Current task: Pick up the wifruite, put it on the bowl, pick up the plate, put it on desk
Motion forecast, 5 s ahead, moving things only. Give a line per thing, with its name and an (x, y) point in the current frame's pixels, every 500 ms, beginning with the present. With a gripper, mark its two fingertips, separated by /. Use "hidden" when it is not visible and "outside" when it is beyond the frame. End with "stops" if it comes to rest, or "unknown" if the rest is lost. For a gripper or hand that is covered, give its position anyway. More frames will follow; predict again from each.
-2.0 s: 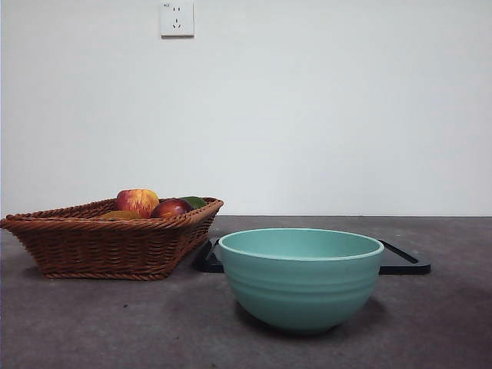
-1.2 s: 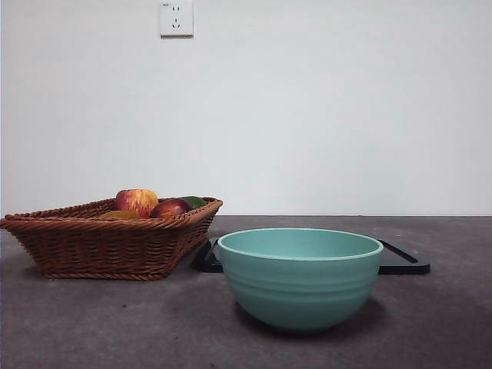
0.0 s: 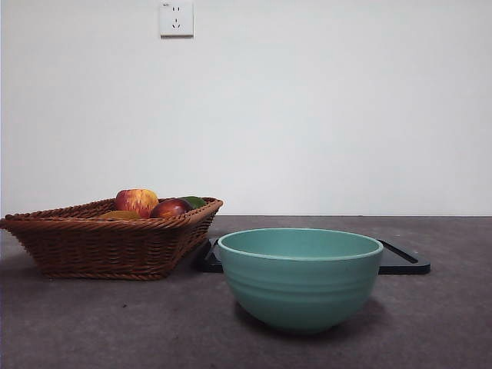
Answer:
brown kiwifruit: (120, 227) (120, 227) (120, 227) (120, 227) (120, 227) (120, 227) (120, 227) (125, 204) (156, 103) (257, 127) (294, 244)
left gripper: outside outside outside outside (56, 102)/(111, 74) (91, 190)/(146, 183) (98, 223)/(148, 220) (108, 201)/(148, 201) (134, 97)/(184, 95) (233, 120)/(295, 117) (275, 241)/(332, 252)

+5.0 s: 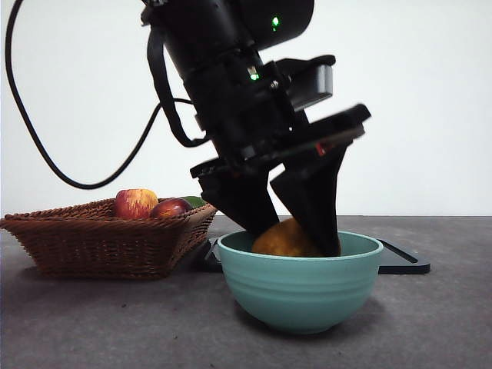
brown kiwifruit: (295, 249) (307, 277) (308, 277) (308, 278) (308, 278) (308, 278) (308, 278) (308, 278) (304, 269) (286, 234) (307, 197)
teal bowl: (301, 278) (301, 278) (301, 278) (301, 278) (301, 278) (301, 278) (301, 278) (301, 278) (296, 270) (279, 237) (302, 197)
left gripper: (277, 246)/(333, 258) (280, 263)/(343, 266) (268, 115)/(326, 90) (81, 2)/(128, 5) (51, 76)/(65, 0) (50, 75)/(65, 0) (52, 75)/(66, 0) (58, 72)/(71, 0) stops
right gripper: outside outside outside outside outside outside (396, 133)/(451, 175) (343, 229)/(383, 237) (341, 240)/(352, 241) (329, 207)/(338, 208) (339, 174)/(346, 176)

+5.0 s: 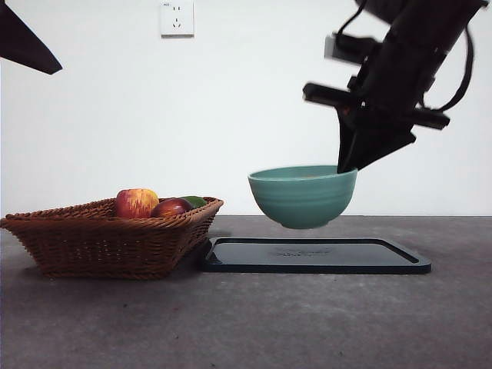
brown kiwifruit: (307, 195) (304, 228) hidden hidden hidden hidden hidden hidden hidden hidden hidden
teal bowl: (303, 195) (297, 230) stops
left gripper: (58, 72)/(71, 0) (58, 72)/(71, 0) (58, 72)/(71, 0) (58, 72)/(71, 0) (58, 72)/(71, 0) (60, 71)/(72, 0) (109, 48)/(128, 0) (216, 78)/(250, 43) (274, 166)/(310, 155) (288, 210)/(321, 213) (292, 224)/(311, 224)
right gripper: (340, 173)/(347, 175) (331, 210)/(338, 211) (328, 134)/(348, 139) (382, 29)/(401, 39) (446, 18)/(465, 42) (461, 25)/(481, 54) (461, 25)/(481, 54) (462, 25)/(481, 54) (480, 28)/(490, 58) (487, 25)/(490, 55) (487, 25)/(490, 55)

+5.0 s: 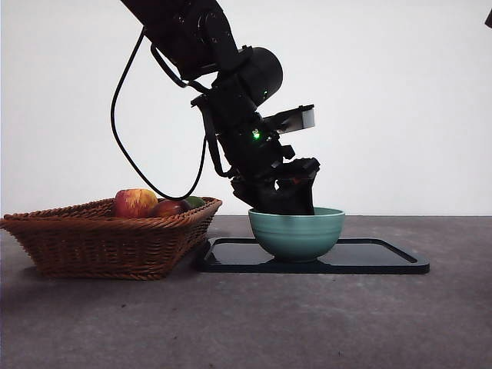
brown kiwifruit: hidden (299, 166) (216, 35) (124, 29) (105, 168) (115, 229) (118, 228) stops
left gripper: (292, 226)/(311, 227) (286, 169)/(311, 172) outside outside (85, 157)/(125, 155) (96, 222)/(136, 221) (90, 194)/(142, 188) (80, 137)/(123, 111) (61, 77)/(90, 22) (56, 62)/(82, 0) (60, 59)/(85, 0)
right gripper: (487, 25)/(490, 55) (487, 25)/(490, 55) (482, 24)/(490, 53) (476, 21)/(490, 50) (474, 20)/(490, 48) (474, 20)/(490, 48) (474, 20)/(490, 48) (474, 20)/(490, 48) (474, 20)/(490, 48) (474, 20)/(490, 48) (427, 15)/(460, 43)

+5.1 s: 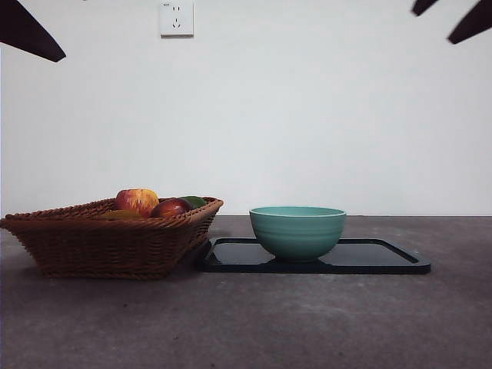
teal bowl: (298, 233) (298, 233) (298, 233) (297, 232) (304, 171) (337, 65) (342, 110) (319, 236) (306, 274) stops
right gripper: (414, 13)/(451, 42) (355, 102)/(388, 117) (326, 184)/(357, 192) (326, 214)/(344, 219) (342, 157)/(350, 160) (394, 50)/(404, 52) (399, 90)/(411, 91) (364, 215)/(377, 216) (339, 252)/(371, 249) (371, 159)/(407, 174) (422, 34)/(452, 77)

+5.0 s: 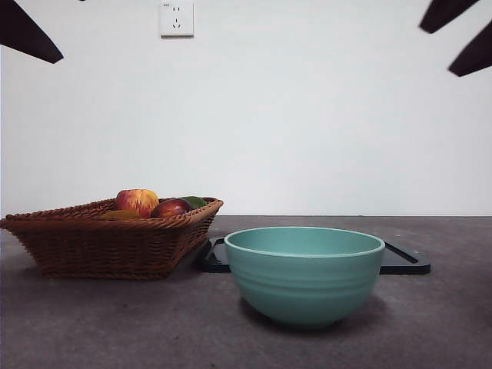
left gripper: (59, 60)/(83, 0) (56, 62)/(80, 1) (63, 43)/(74, 23) (67, 36)/(72, 30) (66, 34)/(71, 28) (57, 7)/(62, 2) outside outside outside outside outside
right gripper: (424, 29)/(454, 73) (441, 30)/(469, 75) (450, 45)/(460, 60) (451, 48)/(458, 57) stops

